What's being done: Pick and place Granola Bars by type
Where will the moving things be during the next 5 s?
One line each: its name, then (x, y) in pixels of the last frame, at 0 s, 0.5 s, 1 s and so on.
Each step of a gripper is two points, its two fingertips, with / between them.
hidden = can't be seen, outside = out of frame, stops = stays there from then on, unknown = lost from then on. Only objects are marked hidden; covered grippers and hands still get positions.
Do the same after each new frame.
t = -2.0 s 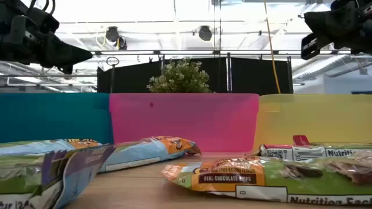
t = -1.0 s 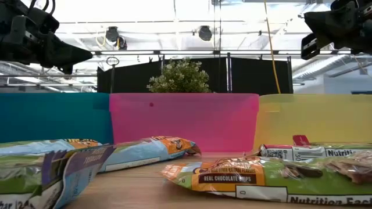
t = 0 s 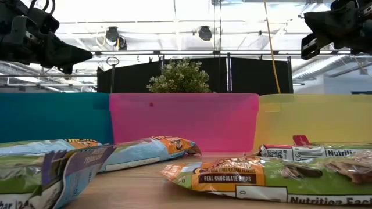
robot's left gripper: (93, 55)/(91, 53) (93, 55)/(91, 53) (93, 55)/(91, 53) (93, 55)/(91, 54) (93, 55)/(91, 54) (93, 55)/(91, 53) (93, 55)/(92, 54) (95, 46)/(94, 45) (95, 47)/(94, 46) (95, 55)/(94, 54) (95, 54)/(94, 53)
robot's right gripper: (304, 27)/(304, 27) (304, 27)/(304, 27) (304, 27)/(304, 27) (304, 27)/(304, 27) (304, 27)/(304, 27) (305, 25)/(305, 25) (306, 15)/(306, 15) (289, 2)/(289, 2) (246, 1)/(246, 1) outside outside

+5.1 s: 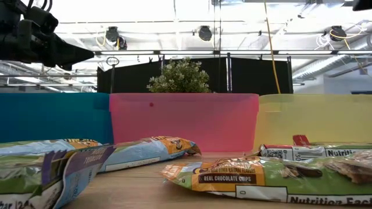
red and light blue granola bar: hidden hidden hidden hidden hidden (371, 41) hidden hidden hidden hidden (297, 98)
yellow plastic bin: (323, 122) (323, 122) (323, 122) (323, 122) (323, 122) (323, 122) (323, 122) (323, 122) (317, 108) (321, 118) (321, 121)
robot's right gripper: outside outside outside outside outside outside (289, 72)/(292, 73) (289, 125)/(292, 126) (296, 134)/(308, 136) (285, 127)/(305, 131) (269, 112)/(287, 118)

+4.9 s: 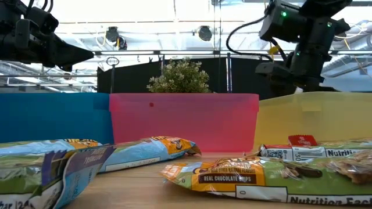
robot's left gripper: (94, 54)/(93, 53) (94, 54)/(93, 53) (94, 54)/(93, 53) (94, 54)/(93, 53) (94, 54)/(93, 53) (94, 54)/(93, 53) (94, 54)/(93, 53) (94, 54)/(93, 53) (93, 47)/(91, 46) (91, 44)/(89, 43) (91, 50)/(89, 49)
robot's right gripper: (274, 118)/(293, 124) (271, 101)/(288, 106) (283, 107)/(289, 108) (298, 117)/(298, 117) (307, 129)/(307, 129) (294, 130)/(294, 130) (274, 119)/(274, 119) (241, 22)/(241, 22) (262, 18)/(262, 18) (269, 22)/(269, 22) (281, 26)/(281, 26)

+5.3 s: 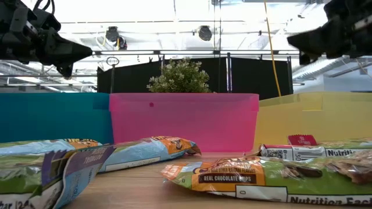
robot's left gripper: (93, 52)/(91, 50) (107, 52)/(106, 50) (168, 20)/(168, 18) outside (366, 16)/outside (355, 77)/(360, 75) (314, 106)/(316, 106) (333, 84)/(336, 83) (333, 78)/(343, 75) (326, 127)/(364, 130) (313, 147)/(344, 158)
robot's right gripper: (289, 35)/(289, 35) (297, 36)/(297, 36) (298, 31)/(298, 31) (298, 22)/(298, 22) (297, 31)/(297, 31) (297, 31)/(297, 31) (297, 32)/(297, 32) (297, 32)/(297, 32) (297, 31)/(297, 31) (297, 34)/(297, 34) (297, 37)/(297, 37)

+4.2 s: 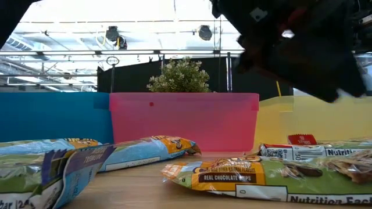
red and light blue granola bar: (339, 144) (336, 144) (333, 143) (336, 143) (335, 129) (345, 98) hidden hidden (330, 13) (307, 37) (289, 54)
pink plastic bin: (184, 122) (185, 120) (186, 117) (192, 120) stops
robot's left gripper: (340, 97)/(369, 91) (317, 134)/(350, 140) (315, 149)/(346, 161) (332, 152)/(349, 157) (338, 121)/(352, 122) (361, 85)/outside outside outside (357, 2)/outside (288, 46)/(288, 46) (286, 49)/(285, 49)
robot's right gripper: (297, 32)/(297, 32) (297, 35)/(297, 35) (297, 37)/(297, 37) (297, 37)/(297, 37) (297, 39)/(297, 39) (297, 40)/(297, 40) (297, 40)/(297, 40) (297, 40)/(297, 40) (297, 40)/(297, 40) (297, 36)/(297, 36) (297, 26)/(297, 26)

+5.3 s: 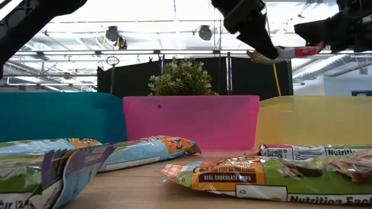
red and light blue granola bar: (285, 54) (274, 56) (272, 56) (269, 57) (269, 57) (274, 63) (286, 76) (296, 93) hidden hidden hidden
robot's left gripper: (275, 51)/(275, 52) (267, 53)/(267, 54) (258, 59)/(258, 60) (263, 54)/(264, 55) (263, 54)/(264, 55) (241, 28)/(241, 31) outside outside outside outside outside
robot's right gripper: (297, 27)/(296, 28) (285, 43)/(275, 46) (277, 64)/(266, 59) (280, 67)/(275, 65) (280, 67)/(276, 65) (284, 70)/(281, 68) (301, 84)/(301, 83) (291, 96)/(295, 98) (294, 120)/(300, 122) (290, 133)/(296, 134) (280, 123)/(291, 127)

